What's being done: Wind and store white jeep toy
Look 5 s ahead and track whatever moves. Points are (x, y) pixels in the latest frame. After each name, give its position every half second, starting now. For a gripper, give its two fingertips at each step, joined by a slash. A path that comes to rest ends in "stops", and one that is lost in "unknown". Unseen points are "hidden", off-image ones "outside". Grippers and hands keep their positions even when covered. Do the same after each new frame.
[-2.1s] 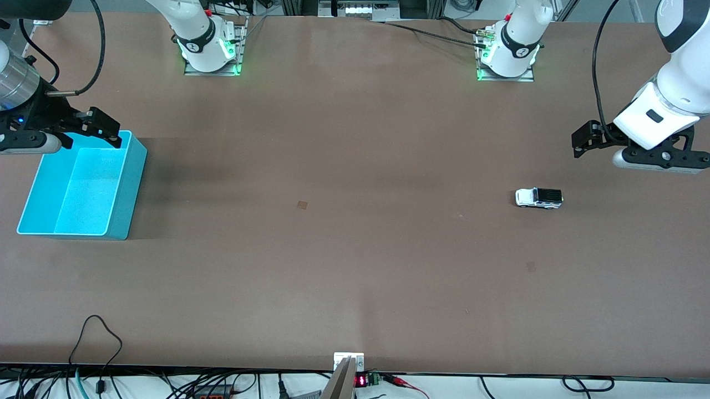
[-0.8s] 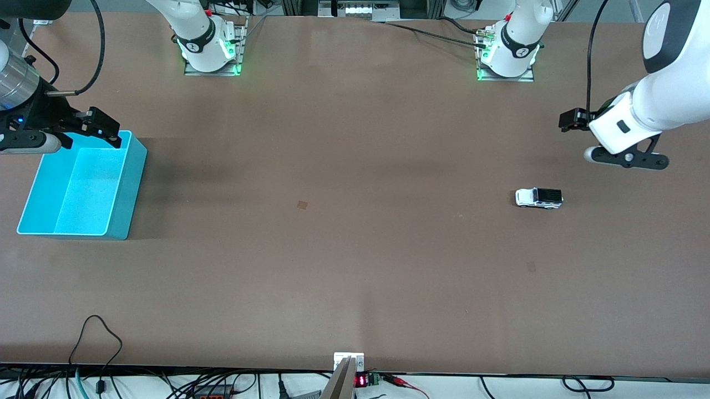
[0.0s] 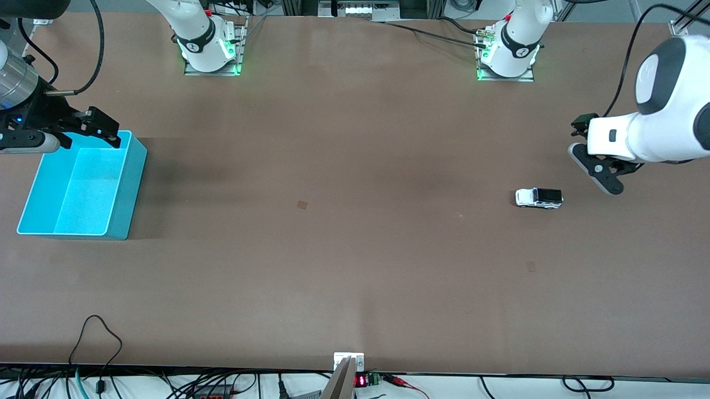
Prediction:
white jeep toy: (539, 198) (539, 198) (539, 198) (539, 198) (539, 198) (539, 197) (544, 197) (562, 196) (581, 195) (597, 194) (604, 193)
robot's left gripper: (576, 133)/(602, 161) (567, 155)/(578, 186) (550, 173)/(554, 202) (544, 180)/(548, 206) (541, 185)/(544, 204) (541, 188)/(544, 202) (544, 188)/(547, 202) (558, 186)/(561, 201) (589, 186)/(591, 200) (600, 185)/(603, 199) (608, 185)/(611, 199)

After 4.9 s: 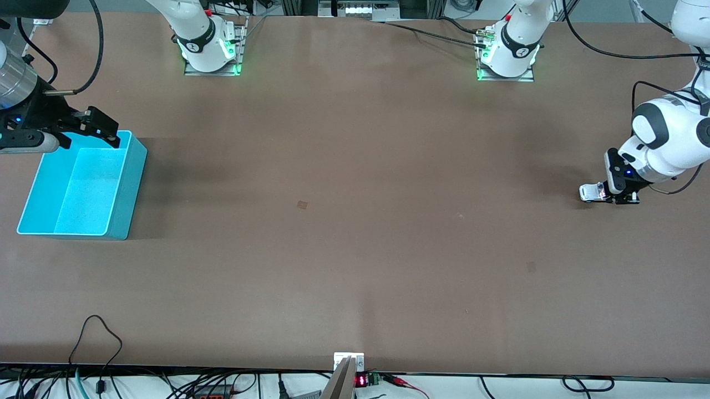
white jeep toy: (603, 193) (606, 193) (594, 193) (539, 191) (483, 190) (408, 188) (327, 185) (248, 182) (187, 179) (160, 178) (160, 178)
robot's left gripper: (607, 185)/(610, 199) (609, 184)/(612, 199) (618, 175)/(621, 202) (633, 169)/(637, 200) (622, 164)/(632, 197) (600, 150)/(623, 178) (586, 148)/(624, 164) (602, 168)/(646, 174) (608, 160)/(652, 162) (608, 156)/(651, 158) (596, 156)/(639, 159)
robot's right gripper: (74, 145)/(118, 144) (74, 145)/(118, 144) (74, 145)/(118, 144) (74, 145)/(118, 144) (73, 145)/(118, 144) (73, 144)/(118, 144) (73, 144)/(118, 144) (73, 144)/(118, 143) (73, 144)/(118, 143) (74, 143)/(119, 142) (92, 152)/(131, 134)

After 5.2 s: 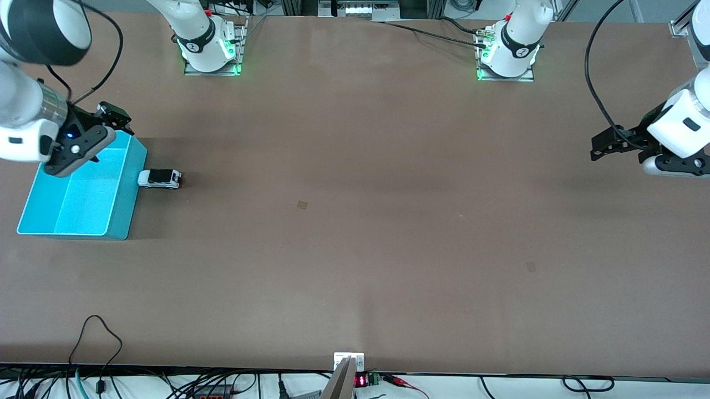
white jeep toy: (160, 178) (160, 178) (160, 178) (160, 178) (160, 180) (161, 181) (159, 186) (146, 196) (120, 197) (96, 185) (89, 176)
robot's right gripper: (99, 157)/(131, 133) (129, 174)/(144, 145) (145, 180)/(156, 152) (149, 188)/(159, 162) (153, 191)/(163, 166) (159, 187)/(163, 173) (161, 192)/(167, 178) (142, 206)/(152, 191) (111, 204)/(126, 192) (84, 189)/(102, 184) (79, 177)/(96, 176)

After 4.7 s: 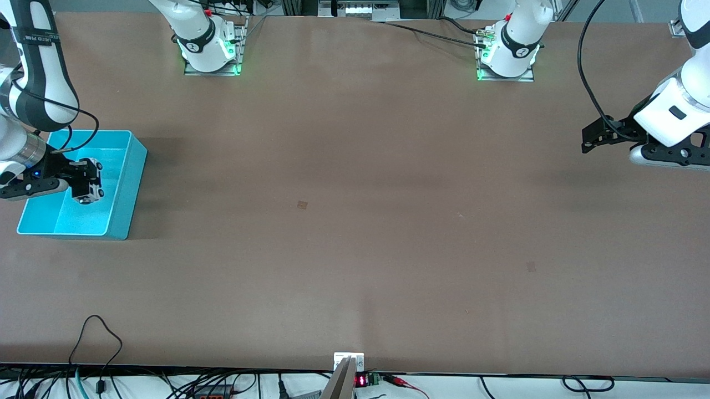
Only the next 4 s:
white jeep toy: (89, 182) (89, 172) (100, 169) stops
robot's right gripper: (80, 185)/(98, 181) (79, 173)/(95, 173) (92, 170)/(107, 170) (94, 170)/(110, 171) (68, 172)/(99, 171) (56, 170)/(92, 165) (55, 178)/(95, 167) (64, 171)/(108, 164) (70, 158)/(114, 157)

